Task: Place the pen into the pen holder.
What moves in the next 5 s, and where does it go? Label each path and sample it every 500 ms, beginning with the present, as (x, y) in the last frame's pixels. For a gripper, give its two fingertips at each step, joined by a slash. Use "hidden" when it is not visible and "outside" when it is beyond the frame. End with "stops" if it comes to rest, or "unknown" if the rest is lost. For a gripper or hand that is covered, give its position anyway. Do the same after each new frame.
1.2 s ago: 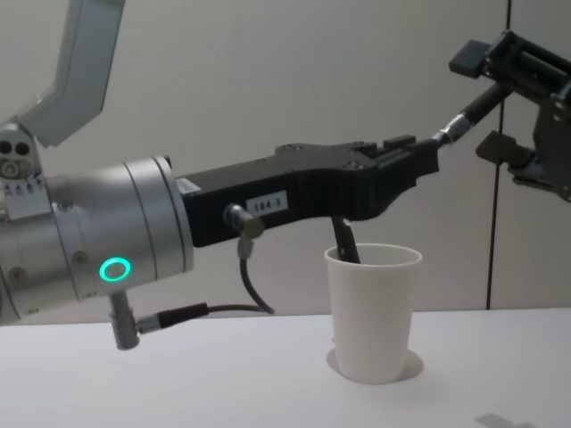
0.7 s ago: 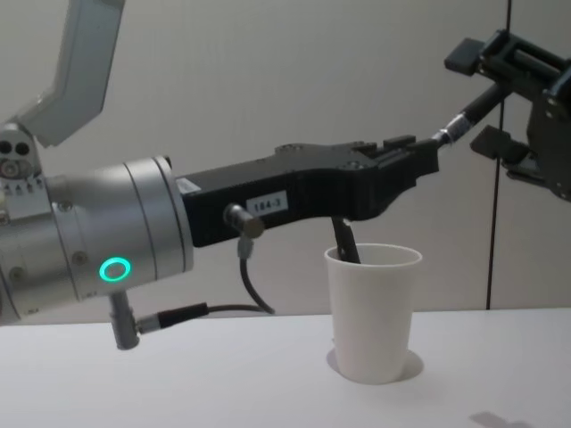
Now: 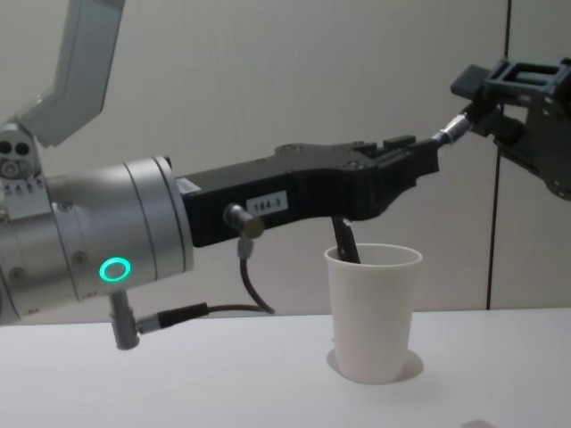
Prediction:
black and silver pen: (441, 141) (445, 154) (445, 154) (446, 152) (459, 135) (469, 102) (440, 116) (399, 145) (373, 190) (377, 248) (381, 272)
left gripper: (412, 149)/(433, 156) (413, 150)/(430, 155) (402, 147)/(450, 158) (385, 145)/(469, 163) stops
right gripper: (461, 84)/(476, 120) (467, 92)/(473, 114) (467, 92)/(473, 114) (466, 91)/(473, 113) (473, 74)/(479, 95) (474, 43)/(483, 56) (435, 62)/(447, 67) (389, 101)/(400, 103) (362, 140)/(377, 139) (364, 165)/(395, 160) (355, 170)/(406, 159)

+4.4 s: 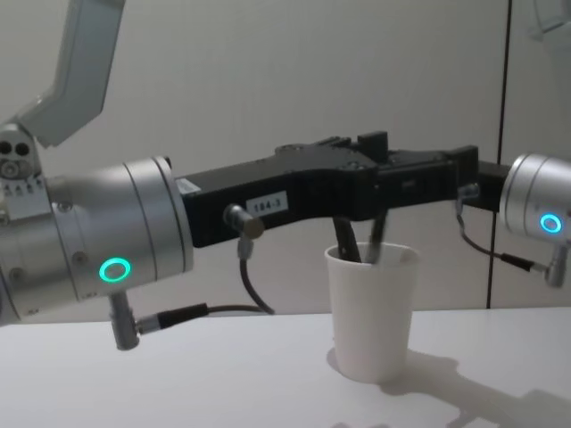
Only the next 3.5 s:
black and silver pen: (376, 243) (381, 267) (385, 292) stops
left gripper: (383, 145)/(472, 164) (383, 145)/(472, 164) (383, 145)/(472, 164) (383, 145)/(472, 164) (374, 148)/(463, 168) (322, 172)/(406, 195) (269, 185)/(352, 213) (219, 191)/(302, 223)
right gripper: (366, 164)/(393, 160) (356, 169)/(404, 159) (347, 174)/(416, 159) (359, 162)/(423, 147) (380, 160)/(445, 152) (419, 192)/(488, 181) (462, 219)/(538, 206) (489, 235)/(566, 223)

